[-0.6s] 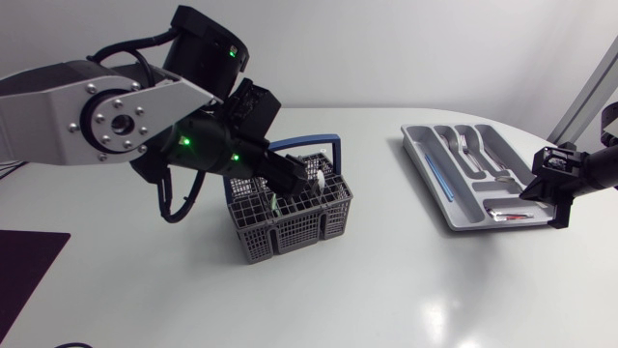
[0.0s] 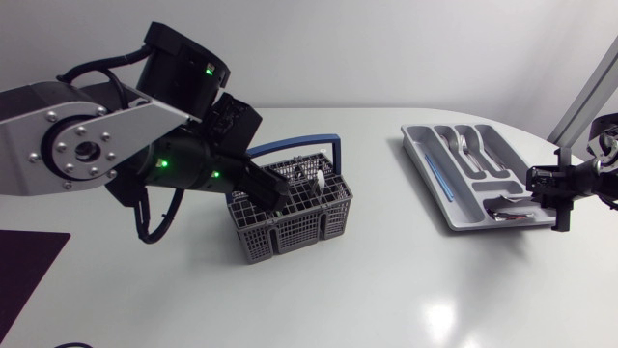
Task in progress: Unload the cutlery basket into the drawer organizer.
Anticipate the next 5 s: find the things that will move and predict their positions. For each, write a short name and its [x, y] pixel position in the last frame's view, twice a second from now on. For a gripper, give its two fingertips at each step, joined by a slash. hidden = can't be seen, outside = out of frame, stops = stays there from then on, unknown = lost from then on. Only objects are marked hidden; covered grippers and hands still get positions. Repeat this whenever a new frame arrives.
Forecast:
metal spoon: [519, 200] [514, 205] [509, 211] hidden hidden hidden hidden hidden hidden hidden hidden
robot's left gripper: [256, 177]/[289, 198] [245, 180]/[281, 205] [242, 195]/[283, 218] [240, 192]/[283, 215] [247, 199]/[289, 217] [256, 203]/[281, 213] [264, 204]/[276, 209] [268, 204]/[274, 206] [271, 204]/[272, 205] [268, 195]/[269, 196] [266, 189]/[267, 190]
robot's right gripper: [532, 204]/[532, 200] [532, 211]/[536, 185] [496, 203]/[510, 174] [450, 195]/[474, 169] [417, 207]/[443, 179] [413, 225]/[440, 196] [415, 232]/[442, 202] [417, 236]/[444, 206] [418, 243]/[444, 213] stops

